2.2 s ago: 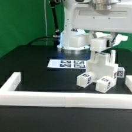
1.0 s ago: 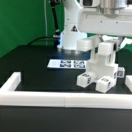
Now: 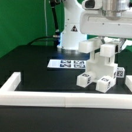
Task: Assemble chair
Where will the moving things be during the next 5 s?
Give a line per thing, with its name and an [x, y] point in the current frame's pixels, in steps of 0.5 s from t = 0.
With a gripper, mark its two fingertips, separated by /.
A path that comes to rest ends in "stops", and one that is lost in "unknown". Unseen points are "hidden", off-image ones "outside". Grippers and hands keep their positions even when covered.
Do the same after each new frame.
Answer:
white chair back: [108, 46] [109, 48] [109, 50] [110, 52] [113, 57] [113, 58] stops
white chair seat with two legs: [99, 73] [100, 73] [101, 74] [102, 74] [105, 69] stops
gripper: [107, 50]/[116, 52] [107, 54]/[116, 55] [108, 57]/[117, 58] [109, 57]/[119, 59] [104, 57]/[125, 59] [103, 58]/[124, 61] [103, 58]/[124, 61] [104, 53]/[125, 56] [105, 44]/[126, 45] [101, 43]/[122, 44] [100, 44]/[120, 46]

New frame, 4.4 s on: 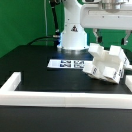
white chair back: [113, 58] [113, 58] [111, 57] [109, 56] stops
white chair seat with two legs: [105, 68] [105, 69] [104, 70] [103, 73] [103, 74] stops
gripper: [101, 43]/[122, 44] [101, 44]/[121, 46] [97, 47]/[116, 49] [96, 53]/[116, 56] [98, 52]/[119, 54] [102, 43]/[123, 45] [107, 44]/[127, 45] [108, 46]/[127, 48] [112, 47]/[130, 50] [118, 47]/outside [122, 50]/outside

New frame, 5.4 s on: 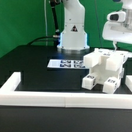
white chair back: [109, 57] [107, 58] [105, 60] [104, 61] [103, 62] stops
white chair seat with two legs: [104, 74] [103, 76] [102, 78] [102, 80] [101, 82] stops
gripper: [119, 53]/outside [115, 56]/outside [110, 57]/[128, 60] [109, 58]/[127, 61] [109, 60]/[127, 63] [110, 58]/[128, 62] [111, 56]/[129, 59] [114, 55]/outside [116, 57]/outside [113, 63]/[131, 65] [113, 66]/[131, 68]

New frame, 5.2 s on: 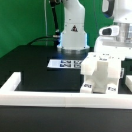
white cube nut with tags: [120, 73] [120, 73] [120, 73] [119, 73] [119, 72] [119, 61] [121, 52] [120, 44] [120, 43] [121, 36] [121, 38]
gripper: [112, 68]/[130, 70] [112, 70]/[130, 72] [111, 71]/[129, 73] [116, 73]/[124, 74] [115, 72]/[123, 73] [116, 62]/[123, 63] [118, 53]/[126, 53] [116, 45]/[125, 45] [116, 45]/[124, 45] [116, 38]/[125, 38] [116, 40]/[126, 40]

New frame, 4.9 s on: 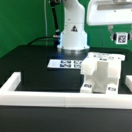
white cube nut with tags: [121, 38] [118, 39] [118, 44] [117, 47] [117, 50] [117, 51] [116, 52] [115, 53] stops
gripper: [116, 40]/[126, 40] [113, 41]/[123, 41] [113, 46]/[123, 46] [113, 49]/[123, 48] [111, 52]/[121, 52] [111, 53]/[121, 53] [110, 54]/[120, 54] [110, 57]/[119, 57] stops

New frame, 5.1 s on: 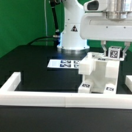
white chair back: [102, 62] [102, 62] [103, 62] [104, 63] [105, 63] stops
white chair seat with two legs: [99, 82] [99, 81] [101, 82] [102, 82] [104, 82] stops
white cube nut with tags: [115, 53] [114, 53] [115, 53] [116, 53] [117, 53] [118, 53] [118, 53] stops
gripper: [110, 56]/[120, 57] [111, 56]/[120, 57] [112, 56]/[119, 58] [115, 56]/[120, 58] [116, 56]/[121, 58] [111, 54]/[128, 59] [108, 55]/[131, 57] [108, 56]/[131, 57] [111, 56]/[126, 56] [114, 56]/[123, 56] [114, 56]/[124, 57]

